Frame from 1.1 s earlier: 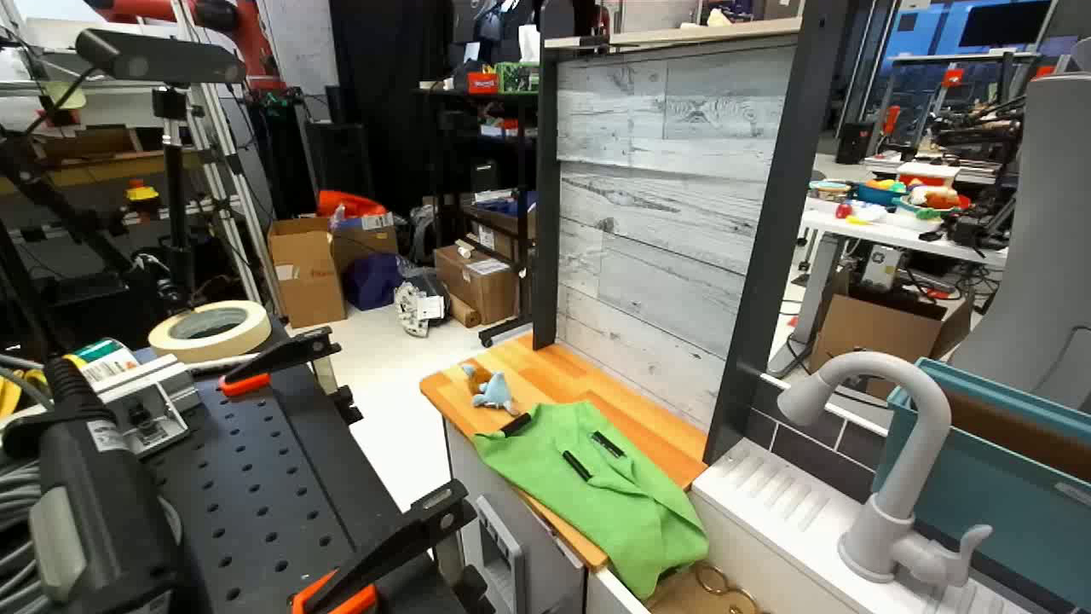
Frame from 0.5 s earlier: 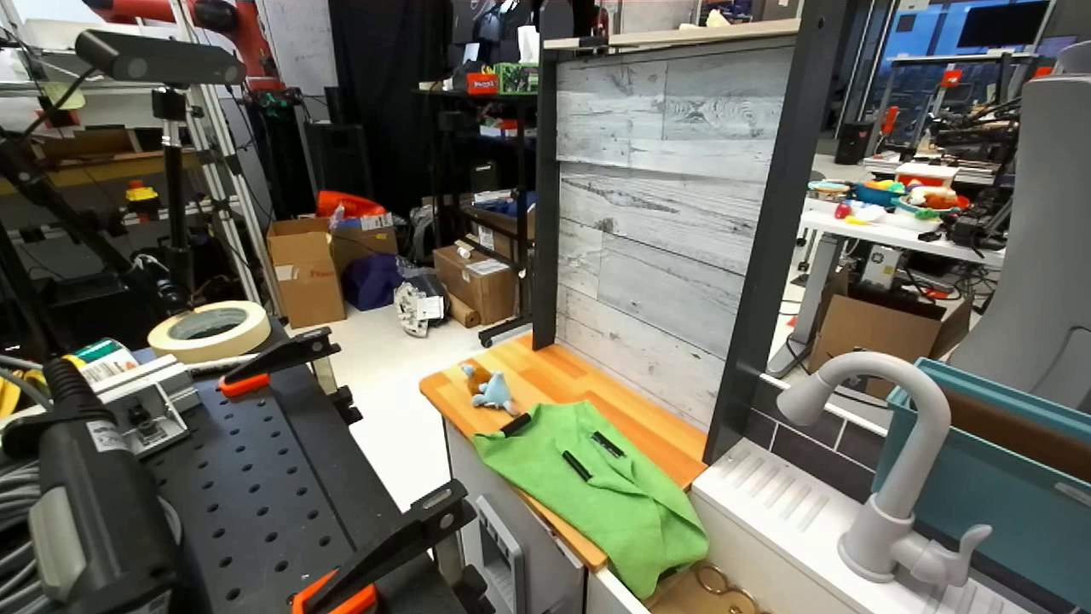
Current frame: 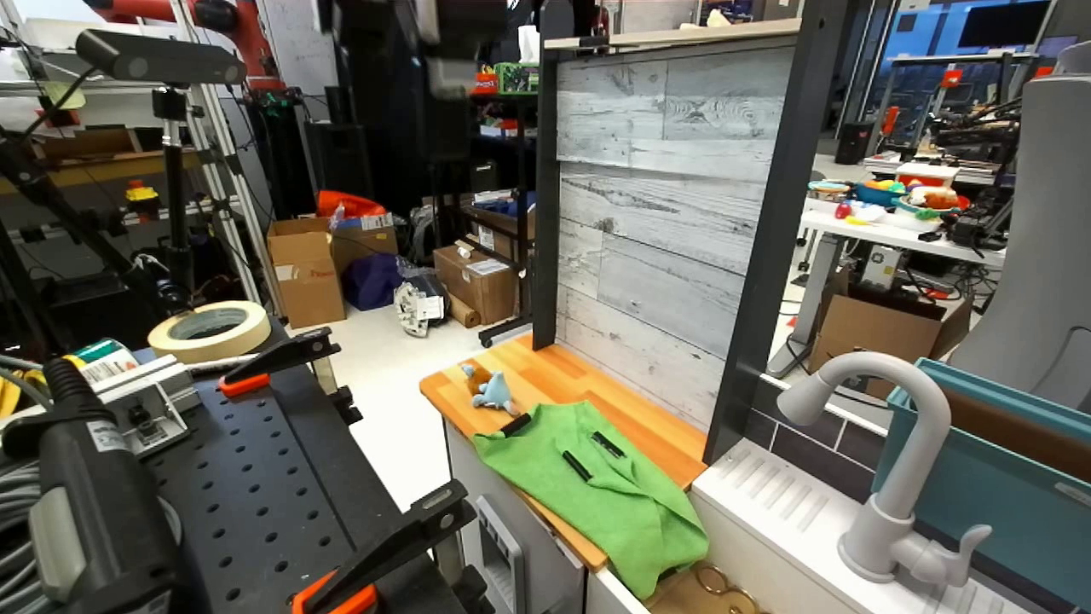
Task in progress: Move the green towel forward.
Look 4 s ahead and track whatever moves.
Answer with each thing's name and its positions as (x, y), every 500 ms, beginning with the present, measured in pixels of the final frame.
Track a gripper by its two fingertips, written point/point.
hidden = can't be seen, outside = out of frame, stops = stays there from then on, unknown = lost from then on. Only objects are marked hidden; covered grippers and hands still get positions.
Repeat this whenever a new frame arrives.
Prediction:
green towel: (600, 488) (600, 488) (600, 488) (600, 488) (603, 485) (615, 472) (611, 445) (594, 415) (583, 401)
small blue and brown plush toy: (489, 389) (489, 389) (489, 389) (489, 389) (489, 389) (488, 388) (478, 381) (461, 372) (453, 368)
gripper: (442, 149)/(376, 124) (536, 328)/(483, 287) (557, 426)/(514, 383) (572, 483)/(534, 437) (599, 487)/(564, 443) (620, 470)/(586, 428) (608, 448)/(578, 412) (579, 414)/(549, 383) (586, 404)/(557, 374)

